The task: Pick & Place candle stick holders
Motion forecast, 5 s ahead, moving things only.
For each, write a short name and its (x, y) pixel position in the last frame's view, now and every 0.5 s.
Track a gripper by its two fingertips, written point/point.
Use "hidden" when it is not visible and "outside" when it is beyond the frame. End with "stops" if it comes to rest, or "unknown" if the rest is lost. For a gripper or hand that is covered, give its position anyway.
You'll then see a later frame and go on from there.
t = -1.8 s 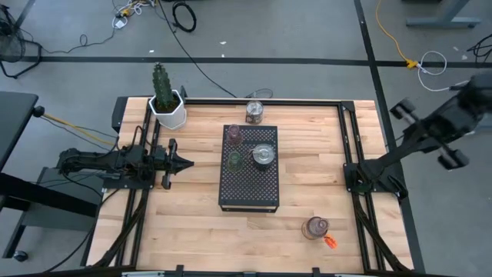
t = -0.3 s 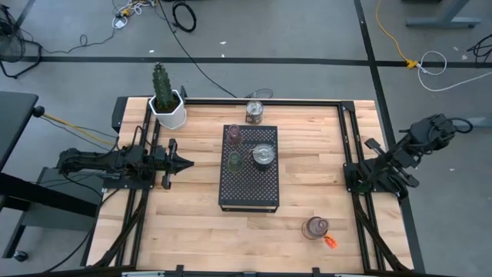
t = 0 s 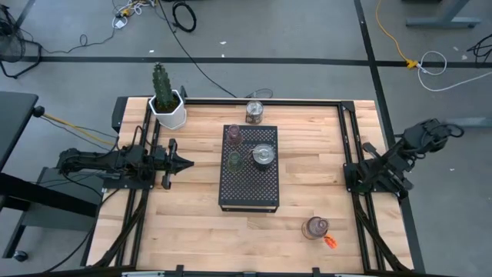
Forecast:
robot's right gripper: (364, 185)/(364, 185) (361, 186)/(361, 186) (360, 184)/(360, 184) (351, 190)/(351, 190) (343, 198)/(339, 193) (344, 205)/(334, 196) (346, 218)/(332, 206) (341, 229)/(326, 217) (334, 232)/(320, 219) (330, 233)/(316, 220) (326, 236)/(312, 223)

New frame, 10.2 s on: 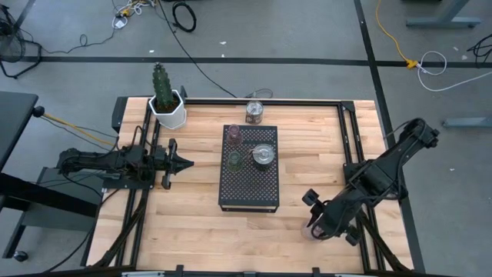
pink glass candle holder: (312, 229) (302, 225) (286, 213) (269, 201) (258, 196) (243, 194) (237, 191) (233, 188) (231, 188) (232, 186) (234, 183)
robot's right gripper: (318, 237)/(310, 229) (305, 234)/(297, 225) (283, 217)/(277, 207) (268, 204)/(264, 194) (257, 197)/(254, 187) (239, 194)/(237, 184) (234, 189)/(233, 179) (230, 191)/(229, 180) (229, 191)/(228, 181) (227, 188)/(227, 179) (228, 186)/(228, 177)

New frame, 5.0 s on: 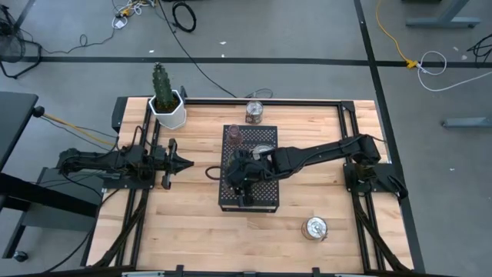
robot's right gripper: (228, 186)/(228, 177) (228, 187)/(227, 178) (228, 187)/(227, 177) (227, 188)/(226, 176) (227, 189)/(226, 175) (228, 193)/(226, 176) (228, 193)/(226, 176) (229, 192)/(227, 174) (229, 196)/(227, 177) (234, 208)/(228, 187) (238, 215)/(231, 192)

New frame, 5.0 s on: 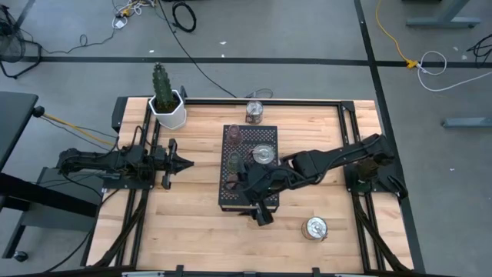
robot's right gripper: (238, 215)/(231, 192) (246, 226)/(237, 203) (271, 228)/(260, 205) (305, 227)/(293, 206) (328, 236)/(311, 218) (337, 244)/(319, 228) (333, 242)/(315, 227) (326, 236)/(314, 217) (316, 226)/(312, 205) (314, 230)/(312, 210) (320, 237)/(316, 216)

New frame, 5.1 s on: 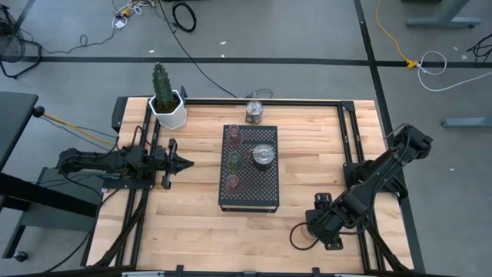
robot's right gripper: (320, 238)/(316, 218) (321, 246)/(315, 224) (320, 242)/(316, 221) (316, 239)/(312, 218) (314, 239)/(311, 218) (316, 242)/(312, 221) (317, 245)/(312, 224) (318, 246)/(312, 223) (319, 247)/(313, 225) (319, 249)/(312, 226) (322, 251)/(314, 229)

